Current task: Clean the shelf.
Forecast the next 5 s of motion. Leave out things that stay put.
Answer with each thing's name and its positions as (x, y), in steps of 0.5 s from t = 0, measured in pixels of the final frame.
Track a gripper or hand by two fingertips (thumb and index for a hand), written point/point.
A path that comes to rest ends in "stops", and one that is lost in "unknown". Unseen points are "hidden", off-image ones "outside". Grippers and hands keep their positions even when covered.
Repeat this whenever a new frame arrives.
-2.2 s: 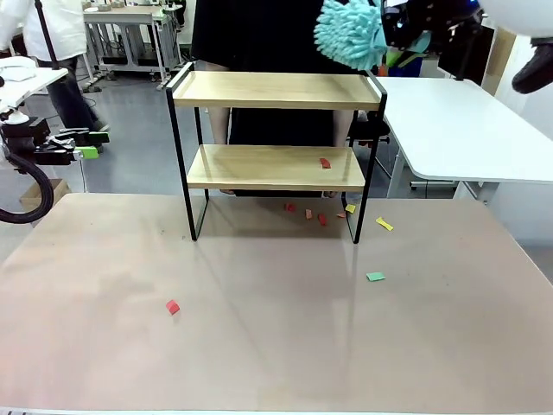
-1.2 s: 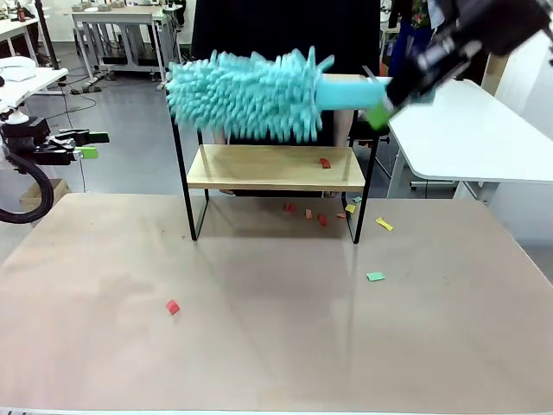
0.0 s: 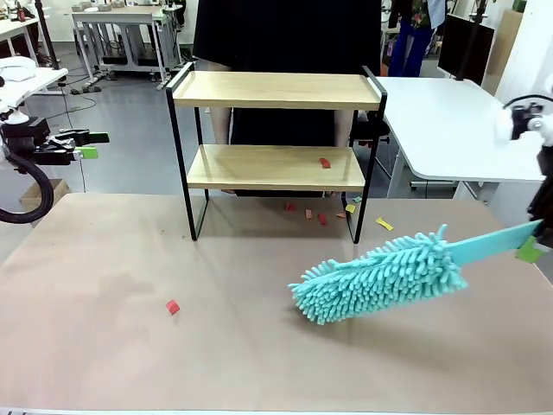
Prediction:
turquoise microfiber duster: (408, 271) (411, 271) (411, 270) (410, 269) (366, 227) (323, 192) (309, 201) stops
robot's left gripper: (98, 154)/(109, 138) (98, 154)/(109, 138) (98, 154)/(109, 138) (98, 154)/(109, 138) (98, 154)/(109, 138) (98, 154)/(109, 138) (98, 154)/(109, 138) (81, 159)/(94, 141) (94, 189)/(103, 168) (116, 200)/(124, 179) (155, 221)/(171, 192)
robot's right gripper: (524, 254)/(525, 259) (530, 255)/(531, 260) (531, 255)/(531, 260) (531, 255)/(531, 260) (468, 220)/(469, 224) (419, 197)/(420, 201) (411, 208)/(412, 212) stops

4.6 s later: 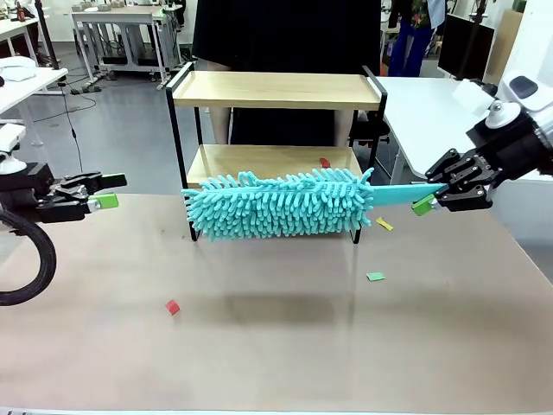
turquoise microfiber duster: (309, 202) (309, 202) (309, 202) (309, 202) (310, 203) (310, 203) (311, 203) (311, 203) (314, 206) (316, 207) (293, 170)
robot's left gripper: (118, 202)/(127, 180) (159, 221)/(175, 191) (181, 214)/(192, 184) (212, 225)/(220, 195) (235, 228)/(242, 198) (248, 216)/(249, 210) (247, 216)/(249, 208) (248, 214)/(249, 209) (248, 215)/(249, 209) (248, 215)/(249, 210) (242, 206)/(243, 200)
robot's right gripper: (411, 207)/(413, 211) (411, 207)/(413, 211) (412, 207)/(413, 211) (411, 207)/(413, 211) (411, 207)/(413, 211) (412, 207)/(413, 211) (412, 207)/(414, 211) (412, 197)/(420, 219) (421, 171)/(434, 200) (490, 92)/(499, 107) (525, 75)/(529, 83)

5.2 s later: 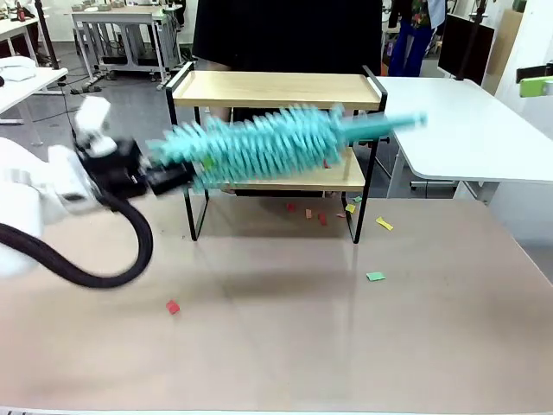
turquoise microfiber duster: (278, 144) (172, 92) (67, 40) (30, 43) (40, 83) (48, 115) stops
hand on the left: (232, 183)/(232, 193) (232, 183)/(232, 193) (232, 183)/(232, 193) (232, 183)/(232, 193) (232, 183)/(232, 192) (228, 180)/(227, 189) (183, 149)/(182, 164) (69, 74)/(88, 110) (84, 87)/(98, 105) stops
robot's left gripper: (218, 159)/(218, 153) outside outside outside (20, 119)/(13, 120) (20, 122)/(13, 123) (20, 122)/(13, 123) (20, 122)/(13, 123) (24, 121)/(7, 124) (31, 122)/(1, 129) outside

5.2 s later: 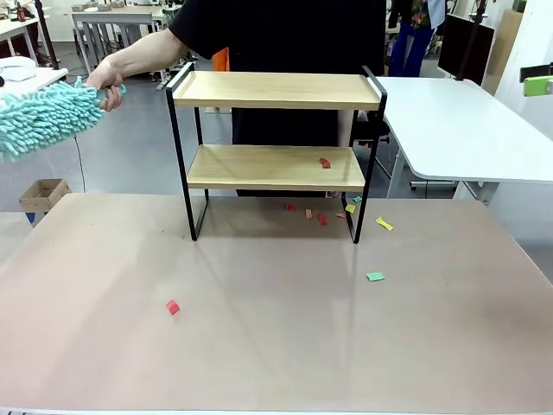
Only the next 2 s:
turquoise microfiber duster: (50, 118) (62, 115) (67, 113) hidden hidden
hand on the left: (86, 87)/(101, 105) (101, 86)/(115, 106) (107, 86)/(121, 106) (169, 111)/(169, 119) outside
hand on the right: (330, 186)/(329, 195) (341, 183)/(340, 194) (342, 180)/(340, 192) (336, 183)/(334, 194) (330, 186)/(329, 195)

